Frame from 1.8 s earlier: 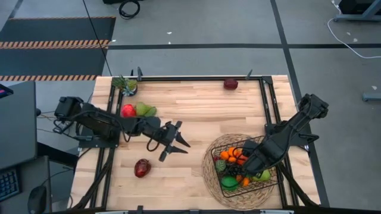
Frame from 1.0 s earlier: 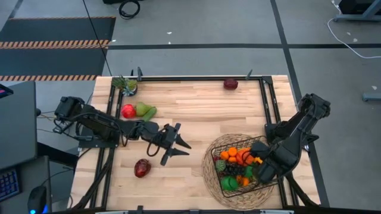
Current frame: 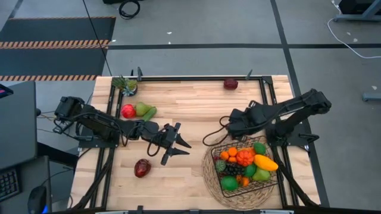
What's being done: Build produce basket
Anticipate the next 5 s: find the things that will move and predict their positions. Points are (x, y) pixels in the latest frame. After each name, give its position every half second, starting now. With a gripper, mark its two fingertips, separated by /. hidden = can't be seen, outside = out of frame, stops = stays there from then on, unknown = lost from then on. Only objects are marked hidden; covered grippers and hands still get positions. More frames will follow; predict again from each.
robot's left gripper: (191, 148)/(190, 154) (191, 148)/(189, 154) (191, 148)/(189, 154) (191, 148)/(189, 154) (192, 142)/(191, 148) (183, 127)/(184, 132) (167, 134)/(168, 138) (155, 150)/(155, 151) (149, 157)/(149, 157) (140, 157)/(142, 159) (135, 164)/(144, 172)
robot's right gripper: (241, 125)/(246, 117) (253, 128)/(254, 127) (263, 138)/(263, 138) (261, 143)/(261, 142) (261, 141)/(261, 141) (229, 138)/(230, 137) (214, 134)/(214, 134) (214, 131)/(214, 131) (212, 133)/(212, 133) (213, 134)/(213, 133) (214, 137)/(214, 136)

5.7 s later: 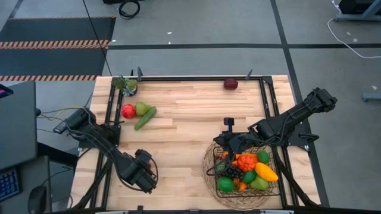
dark red apple: (143, 168) hidden (146, 166) (151, 163) (167, 158) (200, 156) (219, 163) (227, 169) (229, 167) (226, 164) (231, 162)
robot's left gripper: (133, 164)/(145, 173) (135, 163)/(146, 170) (139, 162)/(151, 170) (144, 159)/(154, 166) (161, 153)/(169, 163) (195, 149)/(199, 164) (218, 155)/(219, 171) (224, 160)/(224, 176) (226, 159)/(227, 175) (222, 154)/(223, 170) (221, 153)/(223, 172)
robot's right gripper: (214, 140)/(214, 139) (214, 140)/(214, 140) (214, 141)/(214, 140) (218, 144)/(218, 143) (228, 143)/(228, 142) (238, 129)/(238, 128) (244, 124)/(244, 124) (249, 118)/(250, 118) (249, 118)/(249, 118) (248, 119)/(249, 119) (247, 121)/(247, 120)

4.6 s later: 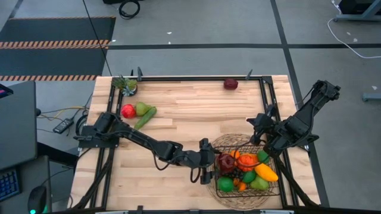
dark red apple: (226, 163) (231, 161) stops
robot's left gripper: (221, 153)/(223, 171) (221, 153)/(223, 171) (218, 157)/(220, 176) (196, 138)/(204, 153) (154, 122)/(166, 134) (141, 120)/(152, 131) (139, 119)/(149, 129) (146, 116)/(158, 124) (145, 110)/(157, 118) (146, 116)/(156, 124) (147, 117)/(157, 124)
robot's right gripper: (248, 120)/(248, 119) (247, 121)/(247, 120) (246, 121)/(247, 120) (244, 123)/(244, 123) (244, 124)/(244, 123) (244, 124)/(244, 123) (244, 124)/(244, 124) (242, 130)/(243, 129) (241, 135)/(241, 134) stops

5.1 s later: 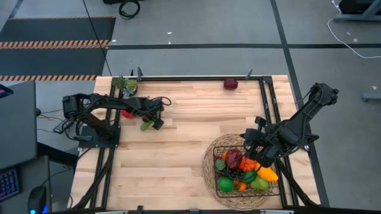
green cucumber: (151, 120) (151, 120) (169, 124) (187, 128) (200, 133) (206, 140) (209, 139) (207, 142) (206, 144) (195, 153) (180, 163)
robot's left gripper: (147, 117)/(157, 124) (150, 119)/(158, 125) (162, 123)/(165, 126) (187, 125)/(190, 130) (200, 129)/(201, 136) (209, 134)/(210, 142) (212, 133)/(213, 140) (210, 139)/(212, 146) (209, 141)/(210, 149) (209, 140)/(210, 149) (207, 145)/(207, 145)
robot's right gripper: (241, 135)/(241, 135) (240, 135)/(240, 135) (240, 135)/(240, 135) (238, 133)/(238, 133) (232, 131)/(233, 130) (225, 130)/(225, 130) (217, 133)/(217, 132) (215, 145)/(215, 144) (214, 150)/(214, 144) (210, 147)/(211, 135) (211, 150)/(212, 137)

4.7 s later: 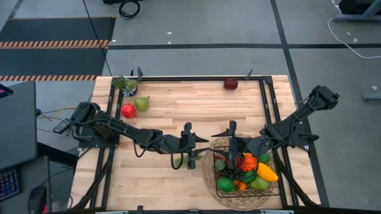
green cucumber: (187, 159) (176, 166) (174, 167) (174, 167) (176, 166) (191, 159) (211, 147) (220, 146) (222, 147) (225, 144) (236, 149)
robot's left gripper: (209, 141)/(210, 148) (199, 144)/(199, 147) (171, 157)/(175, 166) (166, 164)/(172, 174) (166, 163)/(170, 172) (186, 157)/(187, 162) (209, 143)/(210, 149) (217, 143)/(218, 149) (219, 143)/(219, 149) (216, 140)/(216, 150) (202, 128)/(204, 136)
robot's right gripper: (211, 149)/(211, 137) (213, 148)/(213, 136) (215, 148)/(216, 136) (216, 148)/(216, 136) (216, 148)/(217, 136) (217, 142)/(220, 130) (224, 144)/(227, 132) (223, 149)/(224, 137) (222, 150)/(222, 143) (223, 146)/(224, 140) (236, 152)/(236, 146)

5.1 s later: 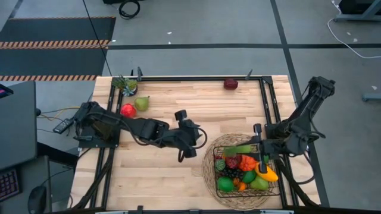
green cucumber: (238, 150) (247, 164) (249, 173) (244, 178) stops
robot's left gripper: (199, 126)/(201, 134) (197, 121)/(199, 129) (192, 122)/(194, 129) (190, 123)/(193, 130) (184, 124)/(186, 131) (160, 120)/(164, 126) (147, 120)/(151, 125) (156, 114)/(160, 119) (148, 100)/(152, 104) (143, 90)/(147, 94) (137, 86)/(143, 90)
robot's right gripper: (237, 152)/(236, 146) (248, 168)/(245, 161) (249, 169)/(247, 163) (246, 169)/(242, 159) (242, 167)/(238, 154) (227, 145)/(226, 132) (220, 153)/(219, 139) (221, 152)/(220, 138) (221, 151)/(220, 138) (219, 152)/(219, 139) (217, 150)/(218, 138)

